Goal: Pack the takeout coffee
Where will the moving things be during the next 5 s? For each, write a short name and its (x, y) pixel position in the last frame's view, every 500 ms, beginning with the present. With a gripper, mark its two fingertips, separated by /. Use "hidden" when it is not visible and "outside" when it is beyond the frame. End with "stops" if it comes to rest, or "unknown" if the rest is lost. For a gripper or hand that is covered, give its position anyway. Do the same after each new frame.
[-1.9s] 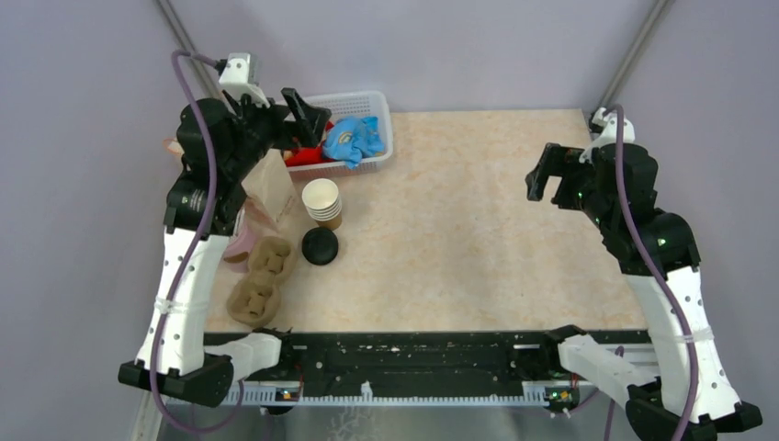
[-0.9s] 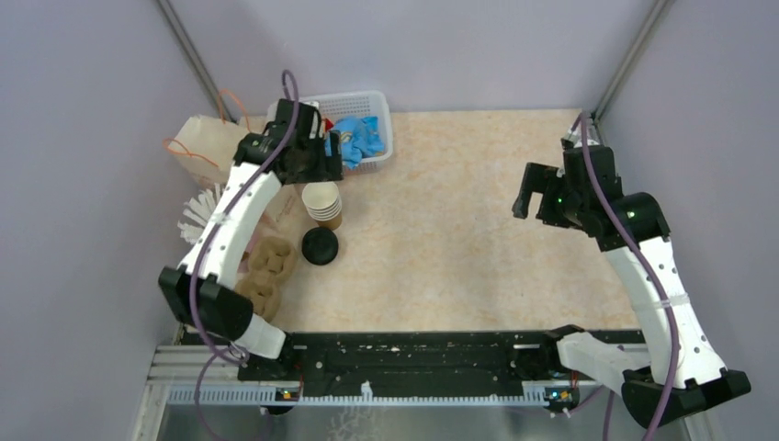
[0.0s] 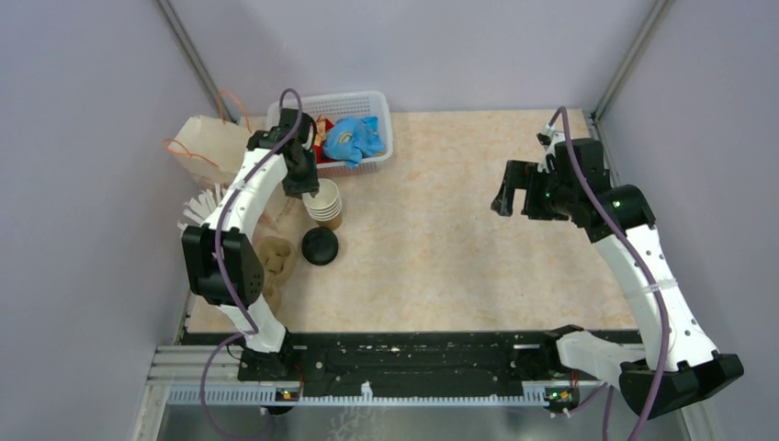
brown paper cup: (321, 199) (321, 199) (320, 194) (317, 177) (362, 191) (445, 233) (455, 240) (461, 245) stops
robot's left gripper: (301, 196)/(312, 194) (303, 195)/(305, 194) (302, 190)/(302, 190) (295, 179)/(295, 179) (332, 168)/(332, 168) (428, 224)/(428, 224) (446, 233)/(448, 234) (361, 230)/(391, 236) (319, 239)/(336, 240) (328, 236)/(338, 236) (330, 234)/(337, 234)
robot's right gripper: (494, 204)/(530, 208) (492, 202)/(528, 205) (491, 203)/(527, 206) (492, 204)/(529, 209) (499, 212)/(536, 220) (517, 230)/(555, 240) (523, 243)/(562, 253) (514, 243)/(552, 252) (503, 241)/(539, 250) stops

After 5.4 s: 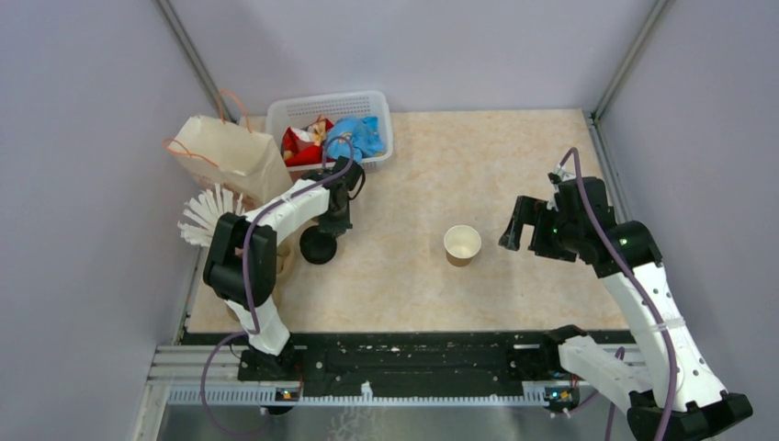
black plastic lid: (318, 244) (317, 241) (318, 241) (318, 241) (318, 241) (317, 241) (316, 241) (320, 234) (373, 207) (418, 251) (428, 267)
robot's left gripper: (333, 235)/(335, 234) (335, 235)/(335, 235) (331, 233)/(331, 233) (331, 234)/(340, 233) (332, 234)/(339, 234) (333, 236)/(335, 236) (333, 237)/(333, 237) (333, 225)/(333, 225) (375, 201)/(375, 201) (403, 186)/(403, 186) (416, 273)/(439, 288)
robot's right gripper: (502, 240)/(538, 248) (502, 240)/(538, 248) (501, 240)/(537, 247) (500, 240)/(536, 247) (500, 241)/(536, 248) (500, 241)/(536, 248) (500, 241)/(536, 248) (499, 243)/(535, 250) (468, 236)/(495, 241) (436, 199)/(449, 208) (475, 223)/(503, 233)

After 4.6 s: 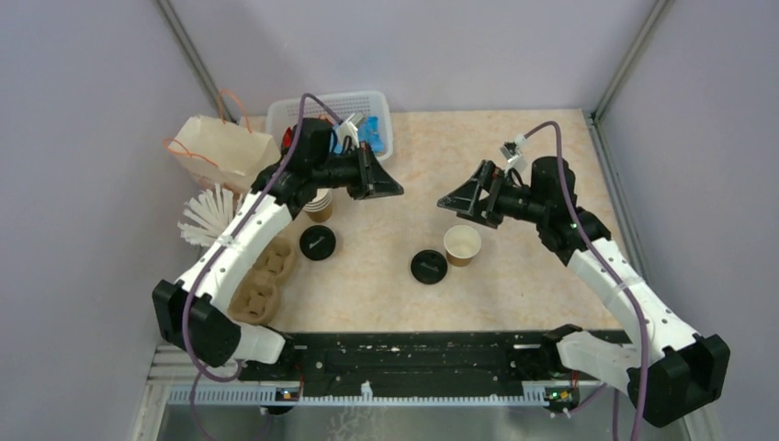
black plastic lid: (428, 267) (428, 267) (428, 267) (428, 267) (428, 267) (427, 259) (431, 232) (433, 212) stops
robot's left gripper: (402, 191)/(404, 190) (406, 292)/(427, 313) (421, 270)/(431, 299) (431, 276)/(435, 298) (433, 278)/(435, 284) (428, 279)/(428, 279) (428, 223)/(428, 223) (430, 201)/(430, 201) stops
robot's right gripper: (440, 203)/(457, 213) (483, 229)/(512, 239) (495, 239)/(524, 249) (498, 243)/(527, 254) (497, 244)/(526, 255) (496, 244)/(525, 255) (473, 245)/(499, 254) (439, 218)/(457, 227) (428, 211)/(448, 219) stops

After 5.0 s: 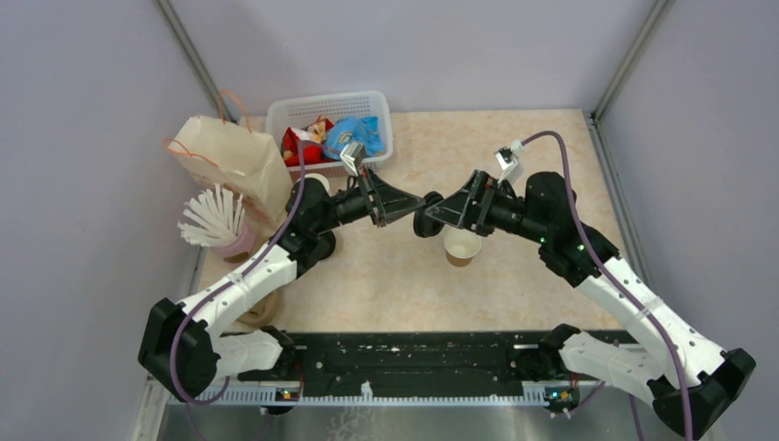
black plastic lid: (428, 214) (428, 213) (430, 217) (426, 219) (454, 217) (461, 232) (463, 239) stops
robot's left gripper: (425, 200)/(425, 200) (424, 199)/(424, 199) (423, 203)/(423, 201) (418, 204)/(419, 201) (385, 205)/(401, 192) (373, 200)/(397, 198) (372, 200)/(397, 200) (373, 201)/(397, 201) (384, 212)/(406, 210) (426, 243)/(434, 240) (436, 244)/(448, 236)
robot's right gripper: (427, 210)/(445, 217) (422, 214)/(440, 220) (423, 213)/(442, 219) (420, 214)/(439, 221) (444, 212)/(472, 216) (448, 231)/(478, 225) (448, 239)/(478, 232) (448, 242)/(478, 235) (443, 227)/(478, 222) (484, 242)/(497, 252) (479, 236)/(489, 245)

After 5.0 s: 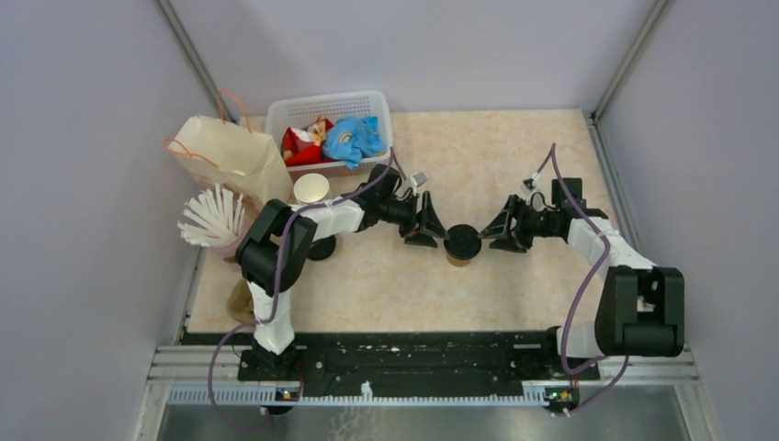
black plastic lid: (463, 241) (461, 242) (464, 244) (461, 242) (451, 237) stops
robot's left gripper: (437, 243)/(449, 236) (442, 243)/(449, 238) (441, 245)/(451, 240) (443, 255)/(455, 248) (432, 259)/(446, 253) (420, 234)/(435, 227) (429, 236)/(442, 228) (436, 235)/(447, 229) (433, 227)/(450, 222) (424, 242)/(437, 237) (427, 244)/(435, 240)
robot's right gripper: (479, 236)/(488, 245) (475, 240)/(481, 248) (479, 240)/(486, 251) (473, 235)/(480, 244) (460, 224)/(466, 228) (442, 224)/(454, 229) (467, 225)/(481, 237) (463, 226)/(471, 237) (459, 234)/(467, 246) stops

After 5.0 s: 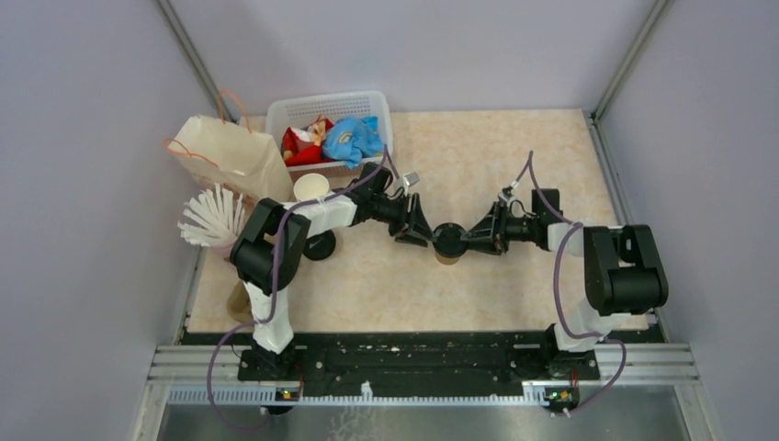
brown paper cup: (448, 245) (448, 246) (449, 248) (460, 250) (486, 255) (512, 259) (521, 261) stops
black plastic lid: (449, 240) (449, 242) (449, 244) (461, 245) (487, 251) (515, 254) (523, 256) stops
robot's left gripper: (427, 244)/(435, 240) (426, 247)/(433, 244) (424, 246)/(436, 240) (434, 252)/(446, 245) (464, 260)/(476, 254) (496, 263)/(508, 257) (497, 264)/(515, 258) (483, 231)/(503, 233) (323, 141)/(360, 137) (287, 223)/(314, 218) (283, 257)/(302, 252)
robot's right gripper: (462, 240)/(465, 247) (462, 243)/(464, 250) (459, 239)/(467, 251) (471, 230)/(489, 241) (498, 217)/(521, 226) (509, 243)/(532, 253) (514, 251)/(538, 261) (511, 247)/(534, 256) (497, 245)/(518, 251) (487, 241)/(506, 245) (480, 247)/(498, 252)

